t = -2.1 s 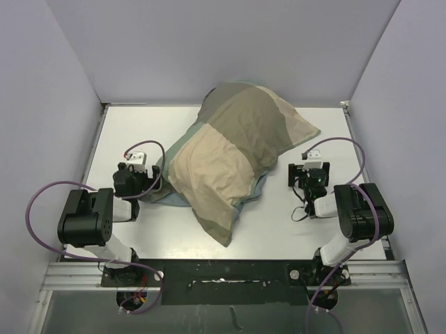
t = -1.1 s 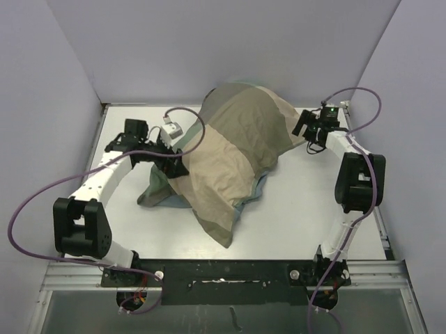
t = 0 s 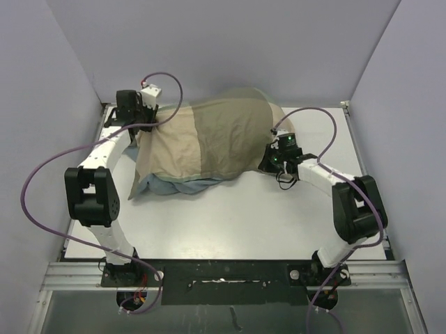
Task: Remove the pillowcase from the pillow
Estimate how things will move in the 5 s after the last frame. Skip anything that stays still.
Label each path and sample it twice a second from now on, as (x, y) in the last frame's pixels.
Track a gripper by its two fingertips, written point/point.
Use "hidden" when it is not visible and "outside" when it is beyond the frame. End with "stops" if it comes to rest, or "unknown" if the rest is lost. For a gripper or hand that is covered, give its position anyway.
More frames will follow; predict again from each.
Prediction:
blue and tan patchwork pillowcase: (209, 143) (209, 141) (209, 141) (209, 141) (209, 140) (208, 147) (213, 179) (219, 186) (223, 164) (223, 163) (223, 167)
white pillow: hidden hidden hidden hidden hidden hidden (220, 187) (229, 190) (231, 166) hidden hidden
robot's left gripper: (148, 120)/(153, 122) (127, 136)/(147, 147) (136, 185)/(151, 194) (144, 184)/(145, 185) (131, 155)/(132, 156) (111, 124)/(112, 125) (111, 91)/(112, 92) (150, 119)/(150, 120) (129, 84)/(153, 94) (153, 123)/(172, 126) (166, 126)/(183, 125)
robot's right gripper: (259, 168)/(260, 168) (288, 154)/(310, 162) (280, 169)/(301, 175) (278, 173)/(280, 173) (292, 154)/(293, 154) (314, 145)/(315, 145) (335, 121)/(337, 122) (303, 137)/(304, 137) (309, 115)/(333, 124) (235, 119)/(260, 115) (220, 147)/(241, 141)

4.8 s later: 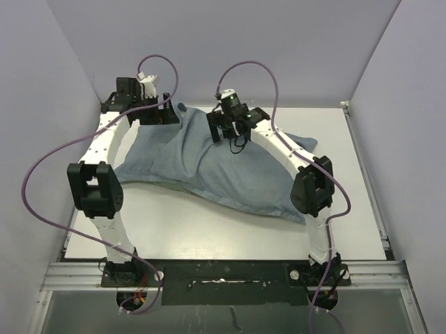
blue and tan patchwork pillowcase: (223, 164) (224, 175) (223, 180) (221, 178) (220, 180) (220, 185) (220, 186) (221, 187) (224, 189) (226, 163) (220, 136)
white pillow: hidden hidden hidden (224, 177) (224, 180) (225, 185) (225, 185) (225, 187) (226, 189) (227, 160) (220, 131)
robot's left gripper: (161, 122)/(179, 121) (173, 122)/(190, 119) (172, 130)/(184, 129) (161, 126)/(163, 126) (146, 116)/(152, 117) (156, 142)/(171, 143) (157, 150)/(160, 151) (146, 145)/(162, 147) (160, 147)/(161, 148) (180, 64)/(181, 65) (236, 68)/(237, 69)
robot's right gripper: (216, 137)/(239, 130) (221, 154)/(242, 149) (216, 159)/(235, 154) (217, 161)/(235, 157) (222, 163)/(236, 160) (224, 169)/(238, 166) (225, 168)/(237, 165) (230, 172)/(245, 168) (239, 194)/(254, 188) (233, 204)/(245, 200) (207, 166)/(219, 163)

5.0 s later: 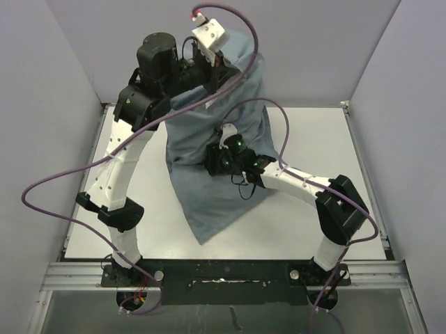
blue and tan patchwork pillowcase: (220, 136) (225, 103) (222, 109) (216, 113) (223, 116) (224, 114) (218, 114) (216, 111) (209, 112) (200, 117) (196, 117)
white pillow: (220, 131) (228, 105) (230, 111) (222, 115) (229, 118) (232, 116) (222, 117) (221, 115) (215, 117) (208, 122) (207, 121)
robot's left gripper: (237, 68)/(238, 69) (223, 59)/(224, 61) (217, 103)/(217, 104) (207, 93)/(208, 94) (219, 99)/(219, 100) (223, 105)/(224, 106) (217, 107)/(218, 108) (208, 95)/(209, 96) (214, 98)/(215, 98) (211, 105)/(212, 106) (197, 98)/(198, 98)
robot's right gripper: (206, 165)/(218, 161) (203, 122)/(219, 118) (225, 185)/(244, 179) (247, 162)/(269, 152) (208, 155)/(231, 135) (234, 124)/(260, 106) (208, 137)/(226, 110) (214, 141)/(231, 113) (208, 133)/(221, 101) (196, 138)/(201, 111) (203, 129)/(204, 128)

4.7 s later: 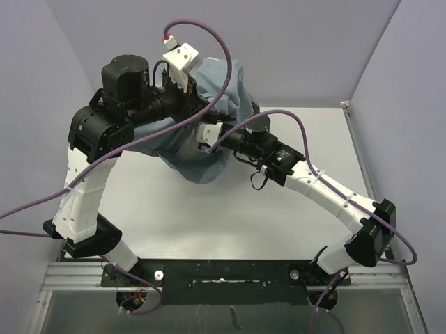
blue and tan patchwork pillowcase: (197, 120) (195, 115) (195, 112) (203, 122) (218, 144) (235, 150) (246, 139) (247, 140) (246, 137) (241, 129) (235, 125)
white pillow: (206, 123) (208, 119) (211, 119) (218, 129) (231, 145) (246, 148) (252, 140) (252, 140) (251, 138) (247, 131) (240, 129)
robot's left gripper: (210, 104)/(211, 105) (169, 84)/(170, 84) (155, 66)/(156, 66) (165, 74)/(166, 74) (195, 119)/(195, 119) (222, 135)/(222, 135) (229, 130)/(229, 129) (236, 130)/(237, 130) (237, 126)/(238, 126) (200, 95)/(204, 96) (189, 115)/(205, 142)
robot's right gripper: (197, 128)/(200, 117) (210, 127)/(211, 125) (223, 118)/(224, 116) (226, 133)/(228, 131) (230, 153)/(234, 148) (208, 175)/(216, 150) (215, 199)/(221, 173) (235, 166)/(248, 138) (236, 152)/(248, 125) (230, 132)/(231, 129) (224, 106)/(226, 105)

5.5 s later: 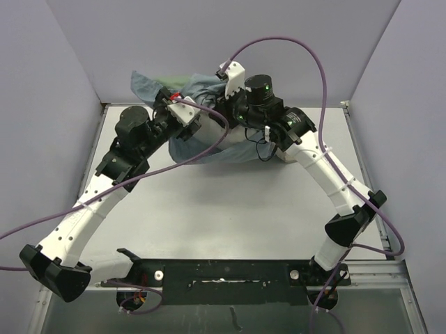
blue and tan patchwork pillowcase: (220, 120) (223, 119) (223, 121) (223, 125) (224, 129) (230, 133) (239, 120) (219, 135) (216, 135) (217, 134) (220, 131)
white pillow: (226, 126) (226, 125) (224, 128) (220, 132) (218, 137) (223, 137) (231, 121) (213, 136) (213, 137) (213, 136) (214, 132)
robot's left gripper: (182, 96)/(199, 115) (187, 88)/(190, 90) (185, 83)/(187, 84) (178, 78)/(179, 79) (170, 69)/(171, 70) (169, 90)/(178, 97) (124, 89)/(143, 112) (189, 102)/(194, 139) (187, 118)/(191, 150) (190, 136)/(190, 138) (188, 132)/(189, 134)
robot's right gripper: (211, 114)/(213, 113) (216, 112)/(218, 111) (222, 115)/(224, 113) (221, 124)/(223, 122) (224, 140)/(225, 138) (234, 130)/(235, 128) (247, 106)/(248, 105) (212, 132)/(213, 130) (210, 134)/(211, 133) (208, 134)/(215, 124) (247, 122)/(261, 113)

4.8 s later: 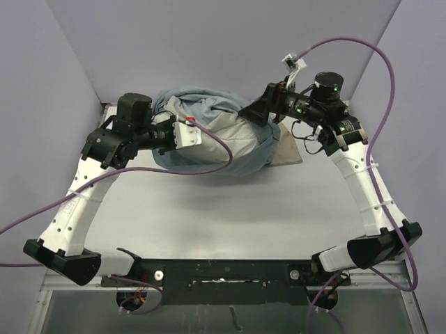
blue and tan patchwork pillowcase: (222, 132) (217, 129) (213, 140) (208, 147) (207, 149) (209, 150) (212, 150) (215, 143) (216, 135) (212, 137) (211, 137)
white pillow: (215, 134) (212, 130) (208, 144) (203, 151) (201, 154) (201, 155) (201, 155) (208, 134) (217, 108) (217, 102) (217, 102)
robot's left gripper: (189, 136)/(189, 138) (187, 130)/(188, 132) (185, 151)/(185, 153) (182, 156)/(183, 158) (181, 160)/(180, 162) (179, 169)/(179, 171) (180, 169)/(179, 171) (181, 161)/(181, 163) (186, 80)/(187, 82) (172, 55)/(174, 56) (176, 61)/(178, 63)
robot's right gripper: (238, 113)/(253, 105) (253, 123)/(260, 120) (252, 119)/(255, 118) (228, 133)/(238, 125) (205, 141)/(208, 124) (210, 131)/(215, 123) (223, 128)/(224, 127) (263, 141)/(264, 141) (254, 134)/(261, 133) (263, 123)/(287, 109) (217, 137)/(233, 110)

